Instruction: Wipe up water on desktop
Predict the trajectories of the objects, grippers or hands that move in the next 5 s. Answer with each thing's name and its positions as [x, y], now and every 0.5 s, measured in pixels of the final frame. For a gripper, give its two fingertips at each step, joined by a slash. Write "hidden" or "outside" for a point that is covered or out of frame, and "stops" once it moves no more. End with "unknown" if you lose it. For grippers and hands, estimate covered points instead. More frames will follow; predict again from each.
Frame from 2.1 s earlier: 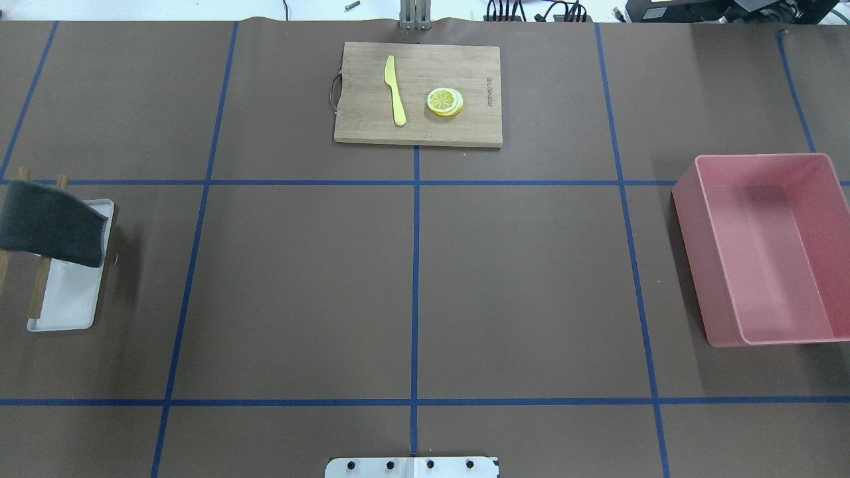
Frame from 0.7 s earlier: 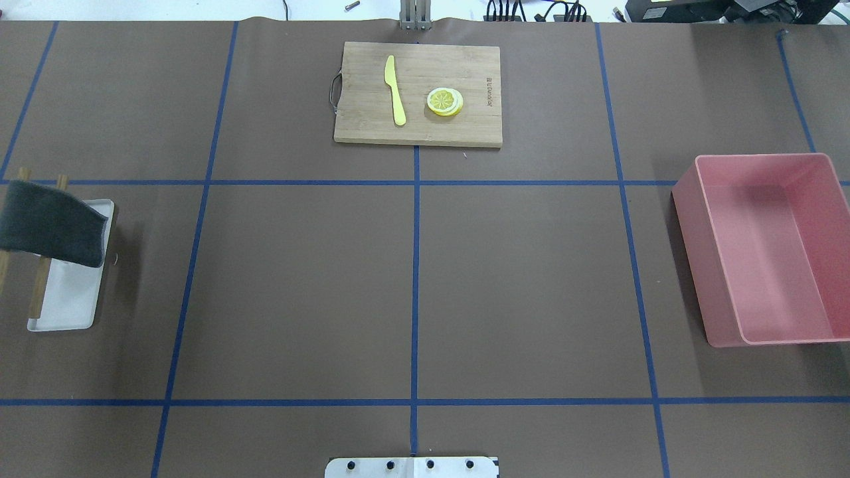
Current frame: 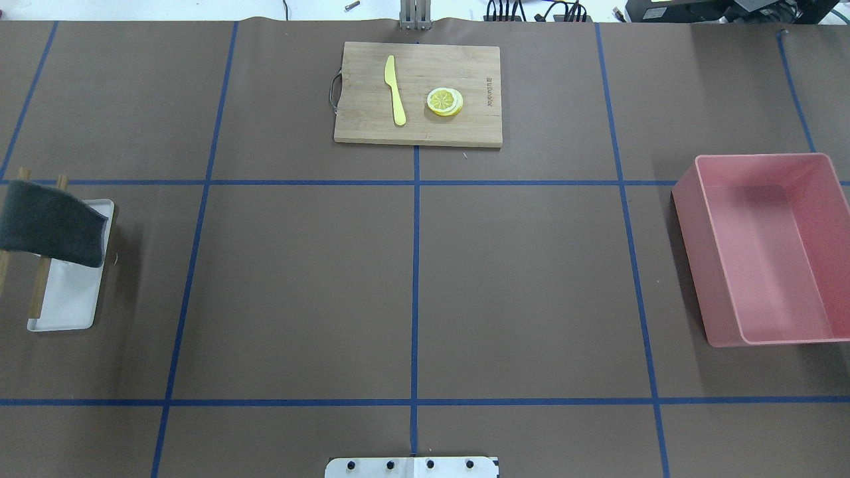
robot's left gripper: outside outside outside outside outside outside outside outside outside outside outside/[8, 206]
robot's right gripper: outside outside outside outside outside outside outside outside outside [829, 137]/outside [793, 134]/[839, 128]

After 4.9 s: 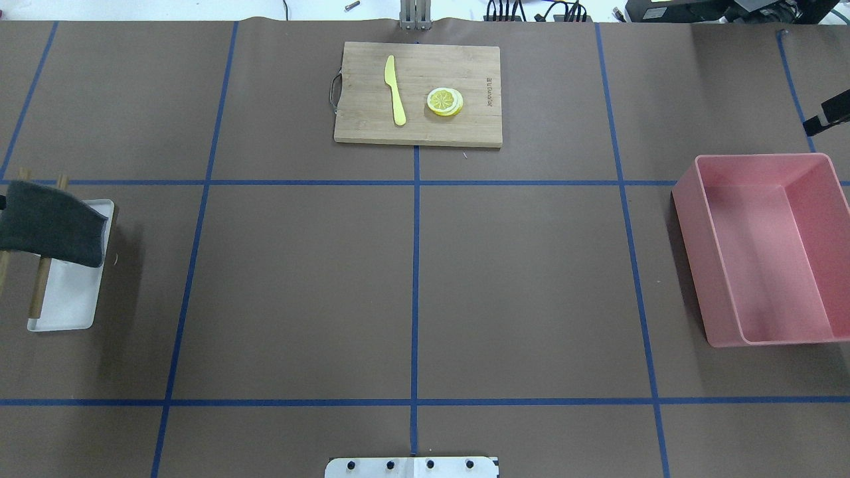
dark gray cloth: [50, 223] [50, 223] [51, 223] [53, 222] [41, 222] [31, 212] [35, 139] [107, 73] [221, 76] [321, 115] [380, 145]
robot's left gripper: outside/[5, 204] outside/[15, 209] [3, 223]/[15, 214] [10, 219]/[11, 219] outside outside outside [63, 36]/[63, 34] [203, 44]/[204, 42] [304, 82]/[305, 81] [367, 114]/[368, 112]
robot's right gripper: [803, 135]/[849, 130] [775, 133]/[819, 124] [769, 128]/[814, 120] [768, 127]/[814, 119] [766, 128]/[812, 120] [762, 131]/[807, 124] [746, 134]/[787, 121] [701, 132]/[735, 109] [585, 129]/[624, 102] [470, 178]/[513, 141] [413, 215]/[456, 174]

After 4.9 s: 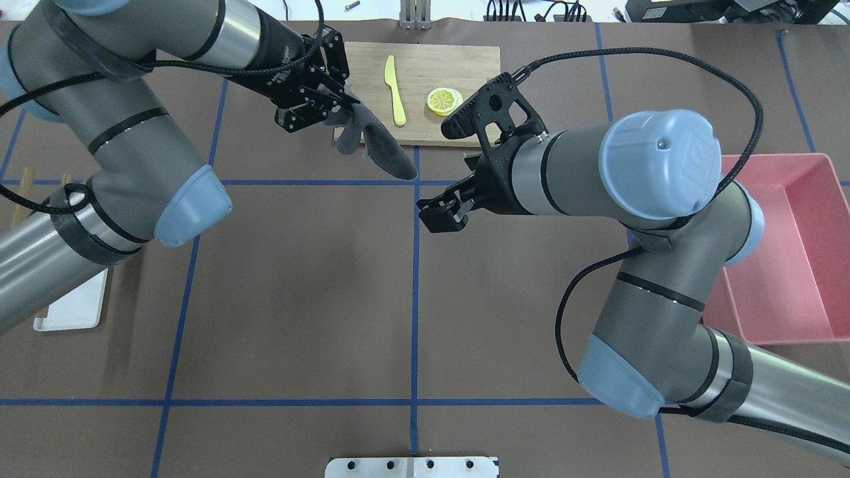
dark gray cloth: [372, 139] [400, 159] [411, 179] [416, 193] [416, 200] [415, 206] [429, 212] [482, 205] [535, 198] [579, 203] [589, 219]
robot's left gripper: [352, 106]/[354, 104] [383, 125]/[384, 123] [393, 142]/[394, 141] [401, 162]/[402, 160] [401, 164]/[402, 162] [399, 164]/[401, 162] [379, 181]/[404, 141] [328, 163]/[361, 106] [246, 120]/[291, 79] [126, 93]/[179, 74] [35, 85]/[92, 79]
robot's right gripper: [423, 208]/[466, 168] [407, 222]/[448, 181] [408, 219]/[442, 186] [409, 218]/[440, 188] [415, 209]/[430, 195] [422, 202]/[423, 201] [422, 201]/[423, 201] [453, 194]/[455, 193] [542, 182]/[543, 182] [592, 180]/[594, 180] [605, 215]/[606, 215]

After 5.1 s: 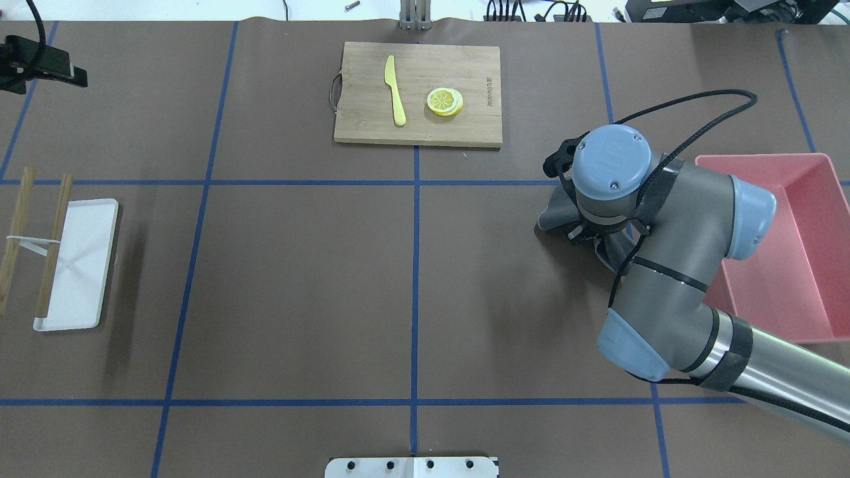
dark gray cloth: [584, 226] [555, 264] [504, 302] [450, 340] [445, 334] [477, 296] [513, 258] [554, 230] [582, 212] [538, 243] [497, 277]
robot's left gripper: [27, 85]/[83, 79] [14, 83]/[71, 77] outside/[57, 73] outside/[56, 75] [1, 78]/[59, 74] [4, 77]/[61, 73] [6, 77]/[63, 72] [6, 76]/[64, 72] [4, 79]/[61, 74] [1, 79]/[58, 75] outside/[54, 74]
robot's right gripper: [601, 231]/[602, 230] [569, 281]/[570, 281] [504, 330]/[505, 329] [439, 349]/[440, 348] [443, 328]/[444, 328] [490, 288]/[491, 288] [538, 249]/[539, 249] [586, 221]/[587, 221] [606, 210]/[607, 210] [553, 241]/[554, 241] [506, 294]/[507, 293]

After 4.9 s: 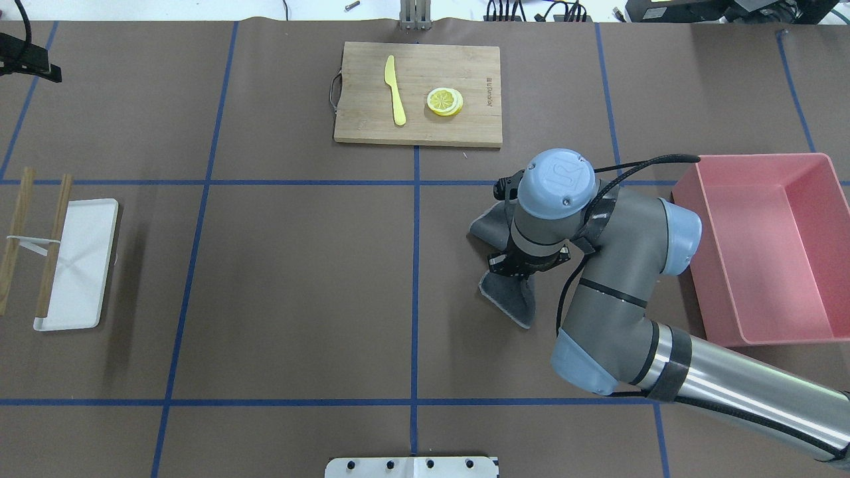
dark gray cloth: [506, 266] [487, 294] [547, 248] [627, 176] [748, 172] [790, 214] [764, 258] stops
robot's left gripper: outside/[56, 75] outside/[46, 78] outside outside outside outside outside outside outside outside outside
robot's right gripper: [519, 278]/[520, 278] [499, 308]/[500, 307] [560, 240]/[562, 240] [653, 156]/[654, 156] [817, 119]/[819, 118] outside outside outside outside outside outside

